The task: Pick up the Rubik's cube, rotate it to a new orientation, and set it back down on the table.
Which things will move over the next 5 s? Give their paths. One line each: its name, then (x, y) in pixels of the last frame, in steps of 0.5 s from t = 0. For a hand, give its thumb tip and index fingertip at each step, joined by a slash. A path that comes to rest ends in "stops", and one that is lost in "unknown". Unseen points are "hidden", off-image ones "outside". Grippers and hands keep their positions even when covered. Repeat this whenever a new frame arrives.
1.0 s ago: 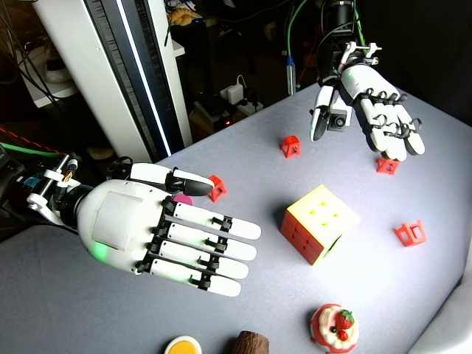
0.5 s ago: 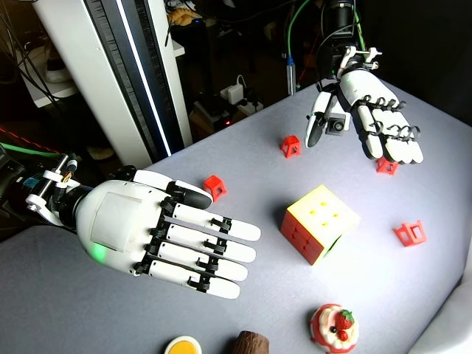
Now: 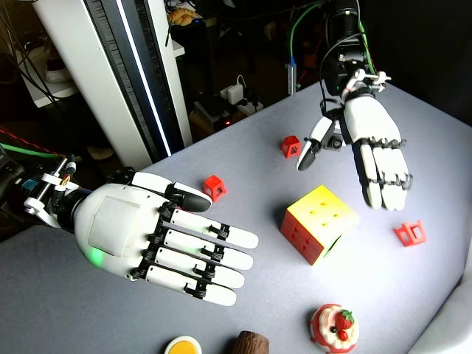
Rubik's cube: (319, 224) (319, 224) (319, 224) (319, 224) (321, 223) (322, 216) (317, 202) (309, 183) (308, 171) stops
left robot hand: (211, 203)/(258, 242) (210, 208)/(257, 249) (211, 210)/(257, 251) (212, 208)/(257, 249) (209, 209)/(255, 251) (211, 208)/(257, 248) (219, 199)/(270, 235) (240, 185)/(298, 212) (254, 176)/(315, 195) (257, 172)/(318, 187) (256, 171)/(314, 182)
right robot hand: (299, 170)/(375, 207) (303, 186)/(371, 236) (303, 192)/(370, 246) (296, 201)/(357, 255) (302, 200)/(347, 250) (305, 190)/(349, 241) (300, 173)/(340, 225) (290, 154)/(324, 201) (289, 142)/(321, 183) (288, 138)/(319, 177) (290, 137)/(321, 173)

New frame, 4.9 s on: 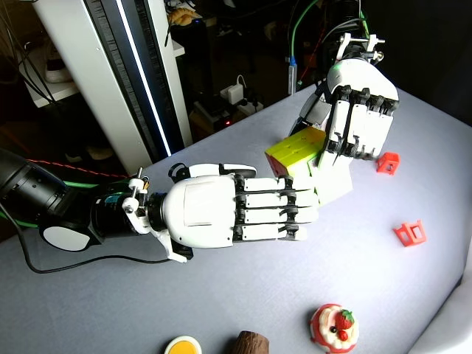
Rubik's cube: (310, 168) (312, 170) (316, 167) (319, 168) (322, 169) (323, 179) (326, 199) (330, 212) (330, 213) (326, 212) (322, 212)
left robot hand: (256, 172)/(315, 183) (256, 167)/(310, 179) (256, 151)/(301, 159) (249, 147)/(290, 154) (243, 142)/(279, 148) (221, 131)/(267, 135) (229, 119)/(262, 128) (229, 120)/(260, 129) (229, 124)/(261, 137) (228, 126)/(262, 141) (227, 126)/(271, 142)
right robot hand: (290, 137)/(321, 173) (293, 136)/(322, 171) (293, 137)/(322, 169) (295, 138)/(330, 170) (296, 138)/(339, 170) (296, 153)/(342, 184) (303, 177)/(351, 204) (306, 168)/(364, 195) (283, 159)/(326, 195) (268, 149)/(302, 190) (281, 128)/(326, 156)

